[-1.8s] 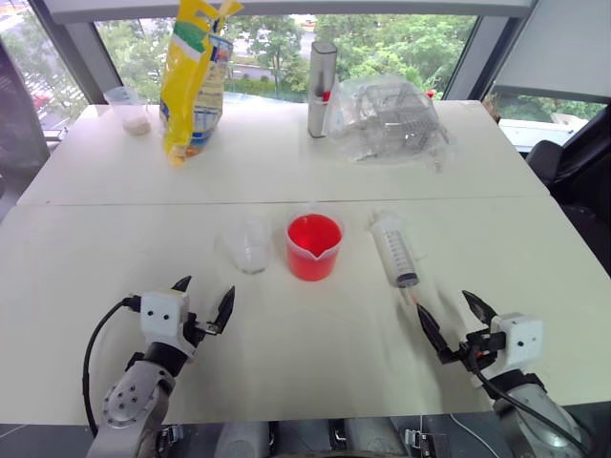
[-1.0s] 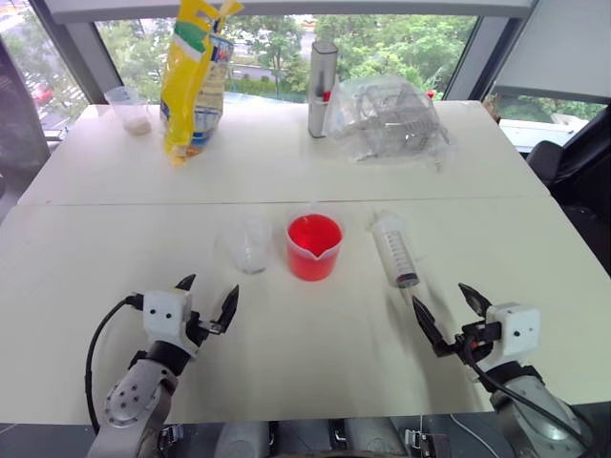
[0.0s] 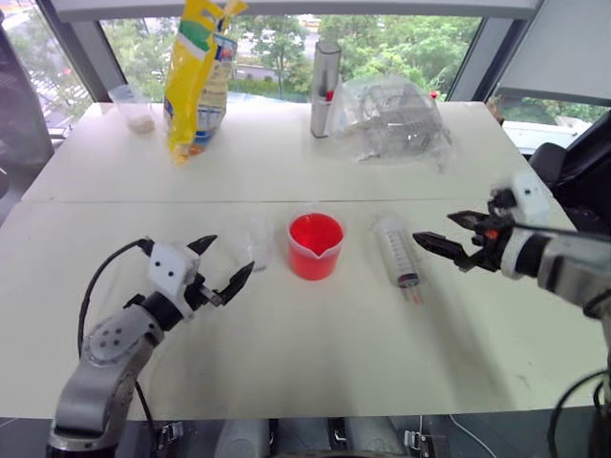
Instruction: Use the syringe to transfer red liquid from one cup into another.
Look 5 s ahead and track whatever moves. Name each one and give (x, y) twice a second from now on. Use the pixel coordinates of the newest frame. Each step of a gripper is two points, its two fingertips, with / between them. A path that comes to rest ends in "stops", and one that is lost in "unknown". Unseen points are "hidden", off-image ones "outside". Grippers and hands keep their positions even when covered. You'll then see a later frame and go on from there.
large clear plastic syringe: (394, 251) (394, 251) (394, 251) (394, 251) (407, 165) (419, 80) (366, 122) (330, 171) (321, 179) (319, 182) (316, 185)
left gripper: (217, 236)/(254, 261) (242, 229)/(263, 273) (246, 221)/(259, 269) (242, 220)/(256, 267) (245, 188)/(259, 234) (249, 156)/(263, 200) (260, 132)/(268, 177) (285, 116)/(290, 164) (302, 115)/(309, 155) (307, 126)/(317, 152) (312, 136)/(326, 149)
right gripper: (412, 235)/(447, 216) (385, 234)/(411, 222) (374, 248)/(403, 235) (375, 254)/(409, 243) (383, 170)/(416, 159) (391, 86)/(424, 74) (338, 131)/(371, 117) (305, 185)/(335, 169) (298, 195)/(326, 178) (296, 198)/(324, 181) (294, 201)/(322, 184)

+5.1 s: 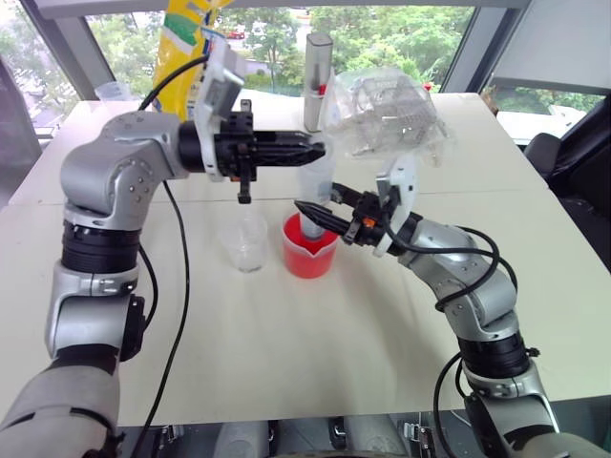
large clear plastic syringe: (316, 185) (315, 180) (315, 182) (315, 182) (315, 181) (315, 180) (314, 180) (308, 184) (311, 171) (294, 163) (264, 162)
left gripper: (312, 137)/(326, 150) (312, 130)/(327, 142) (311, 133)/(325, 145) (312, 131)/(326, 143) (312, 128)/(326, 140) (312, 126)/(326, 137) (311, 120)/(325, 132) (301, 93)/(315, 136) (260, 82)/(278, 126) (224, 81)/(245, 121) (197, 69)/(222, 109)
right gripper: (294, 201)/(322, 184) (292, 196)/(321, 178) (294, 198)/(322, 181) (294, 198)/(322, 181) (294, 199)/(321, 183) (294, 200)/(321, 184) (293, 206)/(319, 190) (289, 215)/(314, 197) (292, 200)/(318, 182) (274, 191)/(301, 172) (245, 190)/(272, 170)

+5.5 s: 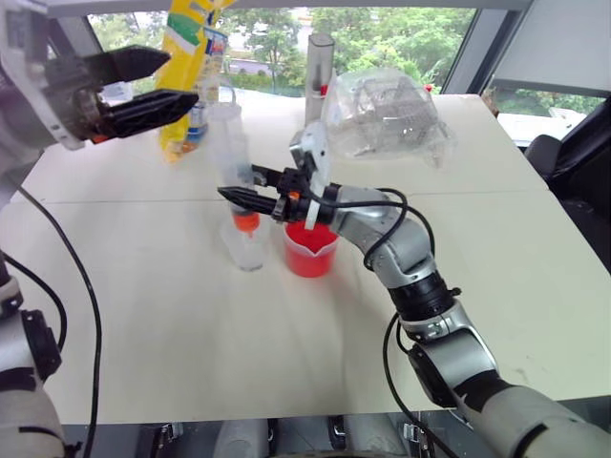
large clear plastic syringe: (234, 161) (232, 176) (230, 178) (229, 180) (227, 183) (227, 189) (227, 184) (229, 179) (231, 168) (332, 91) (371, 160)
left gripper: (171, 56)/(199, 97) (202, 79)/(228, 119) (214, 99)/(229, 115) (214, 107)/(224, 117) (211, 112)/(220, 122) (215, 127)/(222, 135) (216, 120)/(224, 130) (201, 112)/(226, 148) (167, 112)/(194, 148) (182, 141)/(208, 174) (201, 161)/(223, 195)
right gripper: (217, 189)/(243, 168) (216, 203)/(240, 182) (217, 205)/(240, 184) (215, 203)/(237, 181) (212, 201)/(234, 178) (208, 202)/(231, 179) (208, 198)/(231, 175) (208, 192)/(233, 170) (210, 182)/(236, 161) (312, 97)/(341, 85) (356, 155)/(386, 140)

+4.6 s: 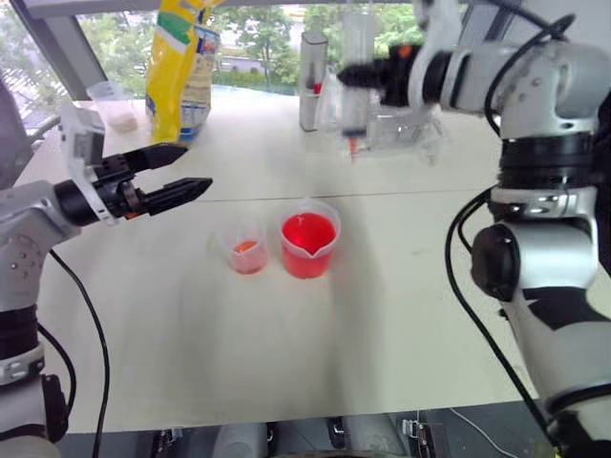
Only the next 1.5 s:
large clear plastic syringe: (357, 73) (374, 170) (388, 220) (396, 250)
left gripper: (188, 148)/(213, 180) (203, 164)/(224, 199) (213, 182)/(231, 221) (220, 193)/(236, 234)
right gripper: (337, 76)/(368, 67) (359, 162)/(389, 146) (376, 198)/(405, 178) (387, 220)/(414, 197)

